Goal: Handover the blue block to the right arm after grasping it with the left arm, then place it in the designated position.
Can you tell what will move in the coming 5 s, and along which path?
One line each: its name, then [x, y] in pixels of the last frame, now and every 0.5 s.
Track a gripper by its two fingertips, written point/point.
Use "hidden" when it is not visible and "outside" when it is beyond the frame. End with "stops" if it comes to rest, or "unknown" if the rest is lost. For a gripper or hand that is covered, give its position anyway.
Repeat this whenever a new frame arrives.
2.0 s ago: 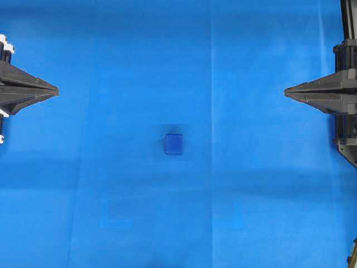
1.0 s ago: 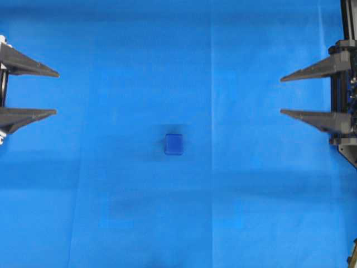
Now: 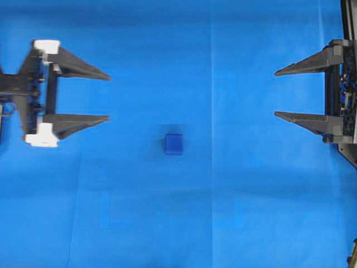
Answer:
robot's left gripper: [111, 73]/[106, 123] [183, 74]/[182, 125] [194, 84]/[193, 131] [192, 108]/[191, 152] [186, 112]/[186, 156] [186, 112]/[186, 156] [187, 112]/[187, 156] [186, 115]/[186, 158] [185, 129]/[185, 167] [180, 135]/[180, 170] [180, 135]/[181, 169]
robot's right gripper: [281, 120]/[278, 69] [281, 120]/[278, 69] [280, 120]/[278, 69] [280, 120]/[277, 70] [278, 121]/[275, 71] [278, 120]/[275, 70] [277, 120]/[274, 71] [277, 119]/[275, 69] [274, 116]/[273, 67] stops

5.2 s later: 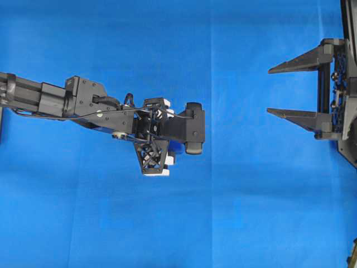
blue block: [174, 144] [174, 140] [173, 136] [172, 132] [169, 125] [168, 123] [168, 122] [166, 120] [156, 112] [135, 100] [131, 99]
robot's left gripper: [180, 142]/[180, 162] [180, 142]/[180, 162] [181, 138]/[181, 159] [179, 127]/[178, 150] [176, 118]/[175, 143] [175, 118]/[174, 143] [175, 118]/[174, 143] [176, 117]/[175, 142] [167, 106]/[166, 132] [140, 90]/[137, 118] [138, 89]/[135, 117]

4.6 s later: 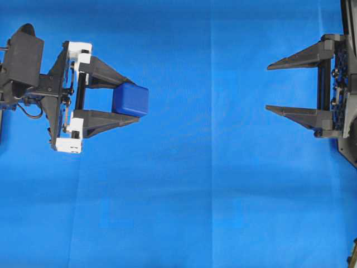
robot's right gripper: [271, 113]/[270, 64] [271, 115]/[270, 64] [270, 120]/[272, 73] [269, 121]/[276, 96] [269, 122]/[276, 98] [269, 123]/[277, 99] [269, 124]/[275, 99] [235, 124]/[235, 98] [173, 123]/[162, 97] [133, 118]/[115, 92] [131, 113]/[120, 98]

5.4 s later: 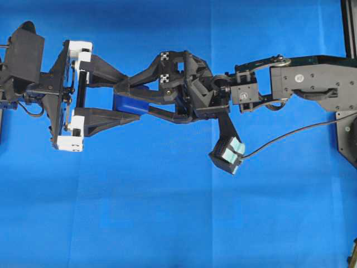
blue block: [131, 99] [131, 101] [142, 102] [176, 99] [202, 94] [206, 92] [210, 90] stops
robot's left gripper: [139, 88]/[136, 116] [140, 77]/[136, 127] stops
robot's right gripper: [132, 113]/[120, 97] [132, 113]/[121, 97] [134, 114]/[123, 97] [177, 108]/[169, 91] [201, 103]/[195, 85] [203, 104]/[199, 75] [207, 107]/[207, 78] stops

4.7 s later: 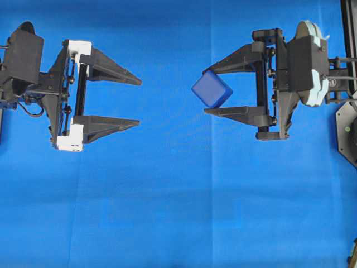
blue block: [212, 89] [213, 90] [226, 101] [230, 105] [230, 105] [228, 107] [206, 121] [186, 136] [173, 142] [170, 143] [169, 143]
robot's right gripper: [207, 108]/[207, 79] [210, 109]/[210, 80] [226, 122]/[226, 95] [226, 122]/[227, 95] [226, 121]/[226, 95] [225, 122]/[226, 95] [202, 139]/[202, 114] [185, 153]/[184, 131] [170, 159]/[170, 138] stops

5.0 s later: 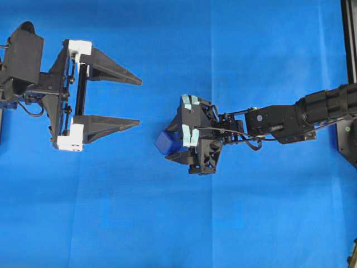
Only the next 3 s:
blue block: [168, 143] [173, 141] [177, 140] [181, 138] stops
robot's right gripper: [169, 158]/[170, 138] [170, 162]/[172, 132] [175, 151]/[177, 116] [204, 133]/[204, 91] [217, 129]/[217, 86] [220, 123]/[218, 80] [226, 124]/[223, 81]

